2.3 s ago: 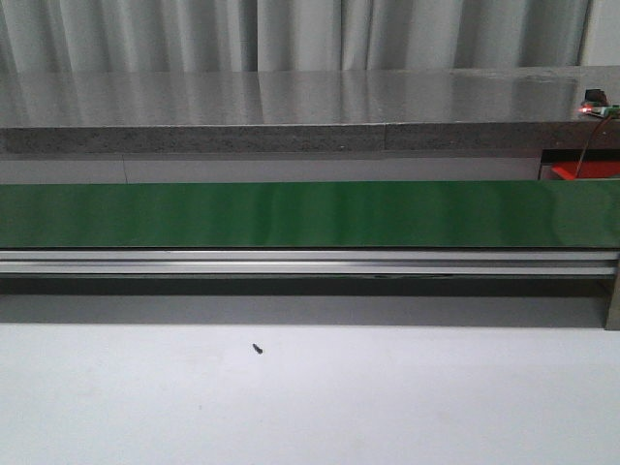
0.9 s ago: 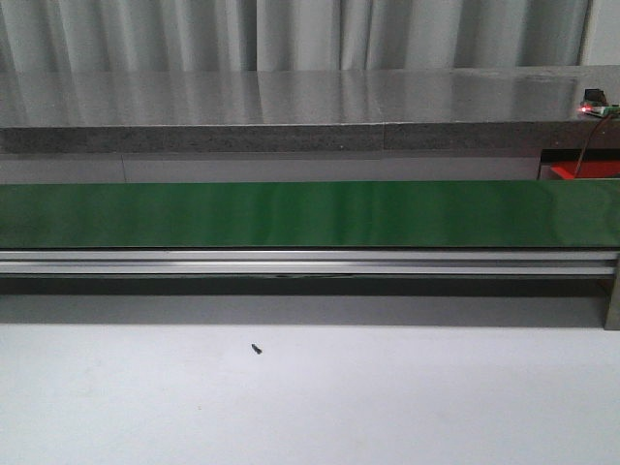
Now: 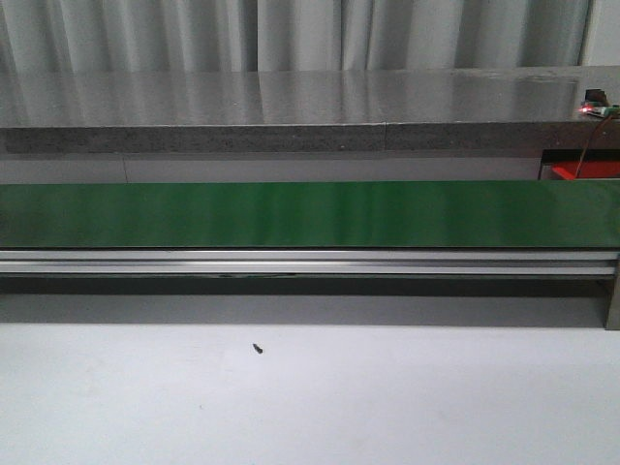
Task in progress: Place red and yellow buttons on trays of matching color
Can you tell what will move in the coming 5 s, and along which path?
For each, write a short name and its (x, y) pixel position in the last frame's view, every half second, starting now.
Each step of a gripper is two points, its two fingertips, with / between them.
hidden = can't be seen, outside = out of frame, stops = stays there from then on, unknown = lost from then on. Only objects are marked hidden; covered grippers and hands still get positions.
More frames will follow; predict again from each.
red mushroom push button: hidden hidden (2, 181) (27, 181) (54, 180) (83, 180) (113, 180) (142, 180) (170, 179) (203, 179) (234, 179)

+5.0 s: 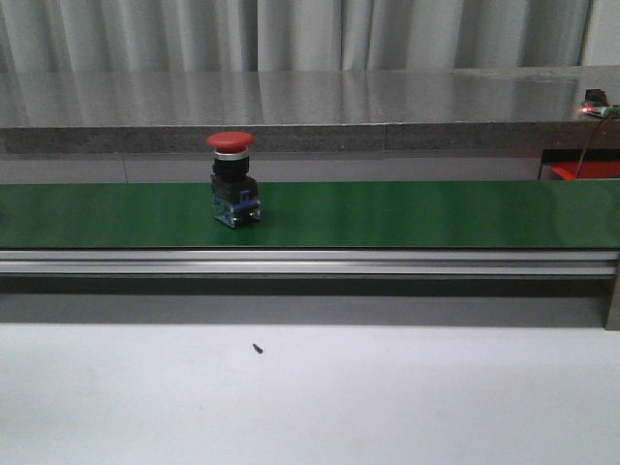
red mushroom push button: (234, 179) (267, 179) (298, 179) (326, 178) (356, 178) (386, 178) (447, 164) (554, 129) (618, 108) hidden hidden
yellow mushroom push button: hidden hidden (17, 182) (41, 182) (70, 181) (99, 181) (128, 181) (160, 181) (193, 181) (228, 181) (255, 181)
robot's right gripper: outside outside outside outside (378, 29)/(450, 24) (344, 131)/(408, 120) (378, 173)/(419, 169) (450, 120)/(485, 120) outside outside outside

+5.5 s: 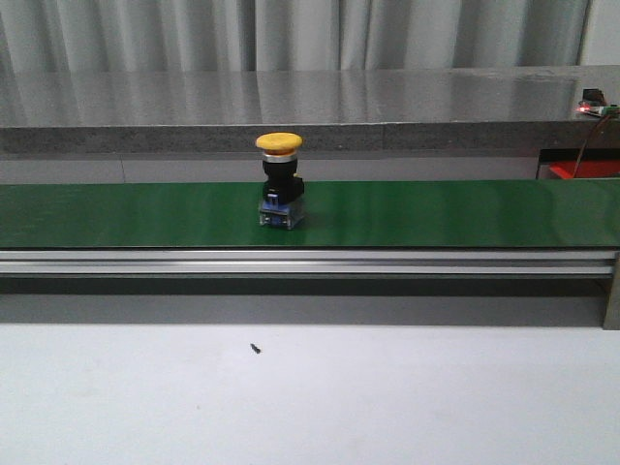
yellow mushroom push button: (281, 181) (311, 181) (344, 180) (377, 180) (417, 171) (491, 131) (566, 91) (617, 82) hidden hidden hidden
robot's right gripper: outside outside (513, 71)/(573, 74) (369, 99)/(426, 99) (367, 172)/(421, 165) (400, 193)/(433, 187) (477, 109)/(514, 106) outside outside outside outside

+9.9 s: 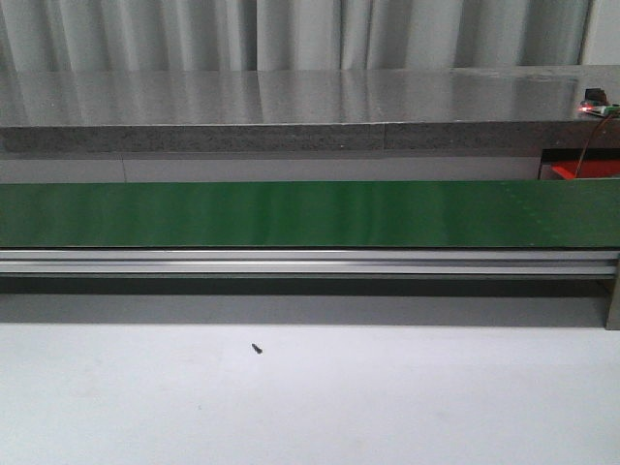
red mushroom push button: hidden hidden hidden hidden hidden hidden hidden hidden (1, 192) (12, 189) (23, 186)

